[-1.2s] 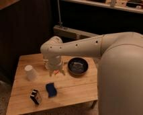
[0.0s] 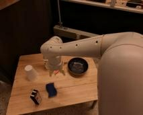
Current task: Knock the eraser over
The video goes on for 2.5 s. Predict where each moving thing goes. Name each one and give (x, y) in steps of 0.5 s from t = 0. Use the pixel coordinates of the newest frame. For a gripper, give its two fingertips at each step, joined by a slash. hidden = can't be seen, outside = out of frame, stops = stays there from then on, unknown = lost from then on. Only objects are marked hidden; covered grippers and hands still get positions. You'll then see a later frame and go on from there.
robot's right gripper: (50, 76)/(64, 74) (50, 76)/(64, 74) (52, 75)/(66, 75) (55, 83)/(64, 82) (44, 92)/(45, 92) (32, 101)/(33, 100)

